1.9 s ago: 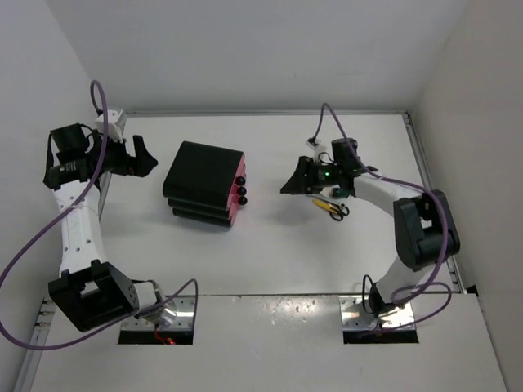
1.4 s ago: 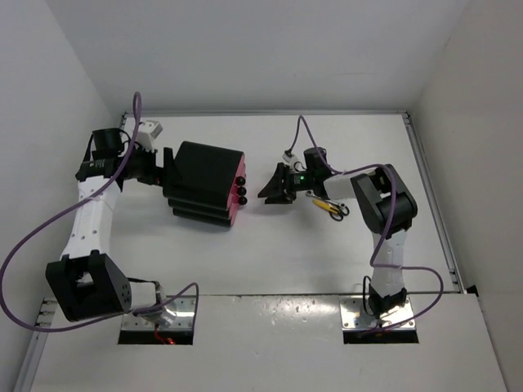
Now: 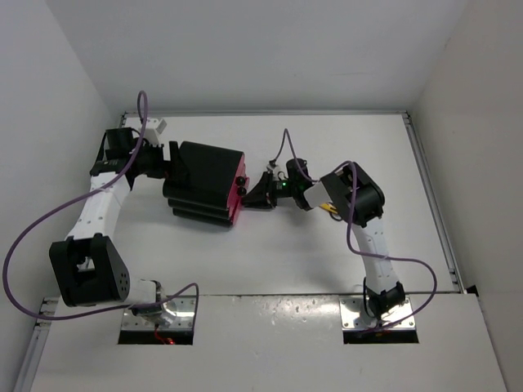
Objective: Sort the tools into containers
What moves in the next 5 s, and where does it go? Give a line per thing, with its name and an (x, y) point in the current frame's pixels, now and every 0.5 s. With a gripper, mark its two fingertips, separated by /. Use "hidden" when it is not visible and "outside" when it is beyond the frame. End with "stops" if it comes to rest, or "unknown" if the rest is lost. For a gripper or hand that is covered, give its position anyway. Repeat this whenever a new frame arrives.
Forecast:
pink bottom drawer: (221, 198) (238, 201) (249, 203) stops
green screwdriver with orange cap: hidden hidden hidden (343, 194) (343, 194) (344, 192) (344, 191) (323, 181) (281, 177) (258, 188) (257, 191)
robot's right gripper: (244, 201)/(246, 204) (268, 203)/(269, 207) (275, 202)/(281, 210) (312, 170)/(317, 168) (338, 193)/(344, 188) (341, 193)/(349, 186) (340, 195)/(346, 190) (343, 178)/(346, 175) (277, 185)/(281, 184) (252, 192)/(255, 192) (252, 192)/(262, 190)

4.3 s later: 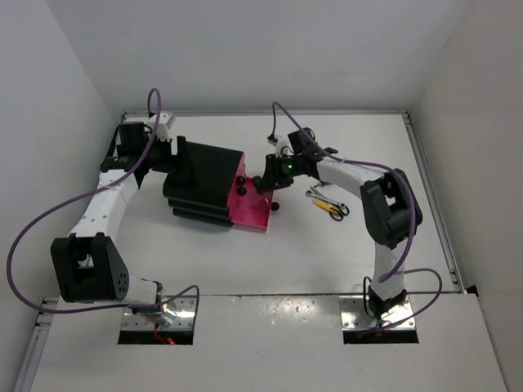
green stubby screwdriver: (327, 180) (327, 180) (327, 180) (327, 180) (327, 180) (327, 180) (324, 177) (313, 169) (269, 203) (257, 199) (245, 209)
robot's right gripper: (260, 190)/(263, 190) (254, 193)/(258, 193) (253, 188)/(263, 186) (311, 171)/(323, 153) (326, 180)/(327, 160) (327, 189)/(326, 170) (326, 182)/(326, 178) (312, 172)/(315, 166) (263, 202)/(266, 204) (252, 199)/(256, 202) (249, 196)/(258, 204)

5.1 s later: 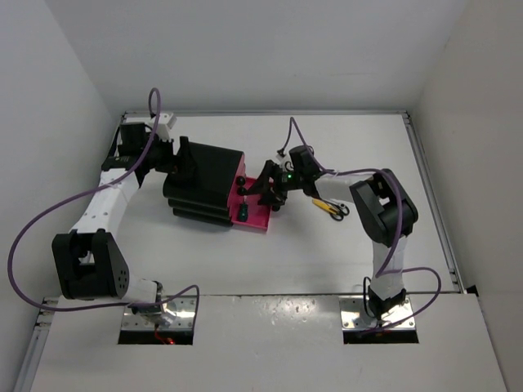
pink bottom drawer: (249, 203) (249, 203) (249, 203) (249, 203) (249, 203) (249, 203) (246, 203) (237, 200) (226, 198) (218, 197) (218, 197)
green screwdriver with orange cap: (266, 194) (266, 196) (266, 196) (266, 196) (266, 196) (266, 196) (263, 198) (254, 195) (243, 194) hidden hidden
robot's right gripper: (248, 194)/(258, 202) (270, 182)/(279, 177) (287, 204)/(295, 193) (286, 214)/(288, 217) (282, 207)/(285, 214) (278, 199)/(281, 205) (270, 206)/(272, 209) (263, 202)/(265, 205) (251, 197)/(253, 200) (241, 196)/(243, 200) (242, 196)/(246, 204)

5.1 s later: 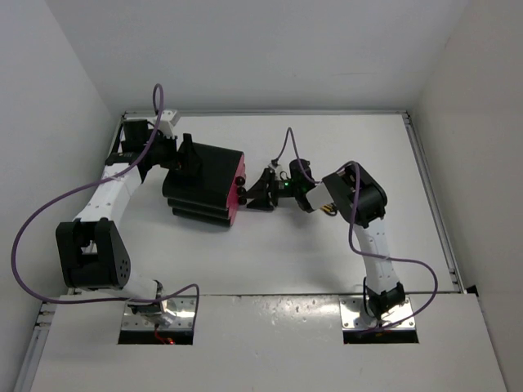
pink middle drawer: (216, 187) (216, 187) (216, 187) (216, 187) (216, 187) (225, 189) (245, 192) (246, 193) stops
robot's right gripper: (244, 197)/(248, 205) (264, 187)/(268, 193) (251, 195)/(254, 202) (244, 188)/(246, 196) (239, 188)/(241, 192) (252, 192)/(253, 196) (270, 196)/(271, 200) (265, 189)/(267, 198) (280, 189)/(285, 199) (319, 187)/(326, 187) (324, 205)/(330, 198)

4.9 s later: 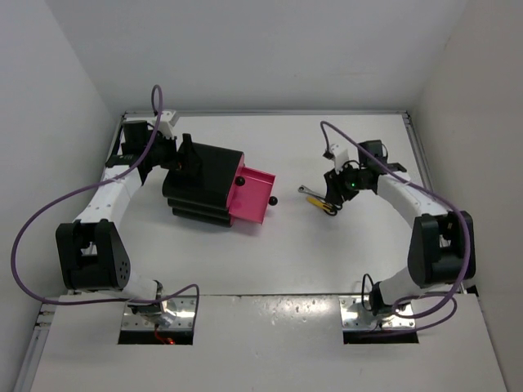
yellow utility knife: (320, 204) (320, 204) (320, 204) (320, 204) (321, 205) (321, 205) (320, 206) (320, 206) (320, 207) (309, 199) (267, 184)
robot's right gripper: (326, 200)/(333, 194) (318, 210)/(326, 201) (315, 206)/(322, 198) (315, 206)/(321, 200) (314, 205)/(327, 193) (317, 208)/(328, 196) (316, 206)/(324, 197) (312, 210)/(319, 202) (315, 206)/(317, 204) (305, 196)/(306, 195) (263, 179)/(264, 179)

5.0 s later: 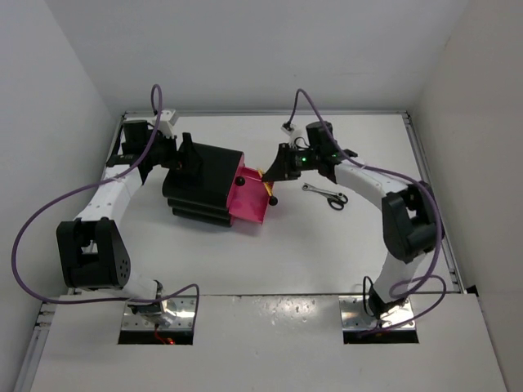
pink middle drawer: (248, 194) (248, 194) (248, 194) (248, 194) (247, 194) (242, 192) (231, 189) (218, 187) stops
yellow utility knife: (266, 183) (257, 196) (258, 201) (258, 202) (257, 201) (253, 199) (243, 197) hidden hidden hidden hidden
robot's right gripper: (263, 179)/(264, 179) (249, 178)/(256, 181) (282, 180)/(288, 175) (284, 205)/(290, 192) (273, 208)/(277, 194) (264, 206)/(267, 192) (252, 205)/(255, 192) (238, 203)/(242, 190) (234, 200)/(239, 188) (243, 207)/(249, 195) (247, 188)/(252, 188)

